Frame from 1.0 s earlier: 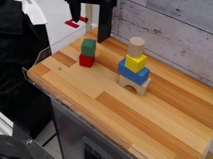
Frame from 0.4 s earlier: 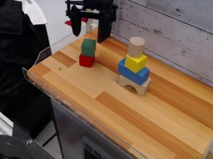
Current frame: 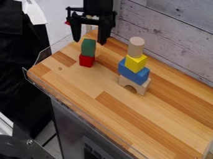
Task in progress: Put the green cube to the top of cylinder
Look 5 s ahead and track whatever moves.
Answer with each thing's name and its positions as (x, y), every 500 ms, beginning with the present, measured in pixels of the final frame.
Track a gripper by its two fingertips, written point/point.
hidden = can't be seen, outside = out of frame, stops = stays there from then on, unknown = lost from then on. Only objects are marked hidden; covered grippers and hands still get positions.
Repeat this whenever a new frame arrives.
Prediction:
green cube: (89, 47) (88, 47) (88, 47) hidden hidden hidden (142, 18) (143, 26) (140, 30) (136, 29) (135, 32)
black robot gripper: (77, 42)/(102, 45) (77, 47)/(99, 49) (78, 52)/(95, 54) outside outside outside (125, 21)/(146, 27) (127, 30)/(147, 36) (125, 33)/(144, 39) (120, 32)/(139, 38) (119, 34)/(140, 40)

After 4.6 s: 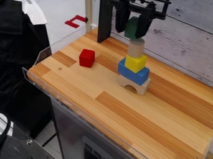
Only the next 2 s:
green cube: (135, 29) (135, 32) stops
black robot gripper: (119, 32)/(138, 38) (119, 34)/(141, 41) (116, 25)/(141, 32) (111, 5)/(137, 12) outside

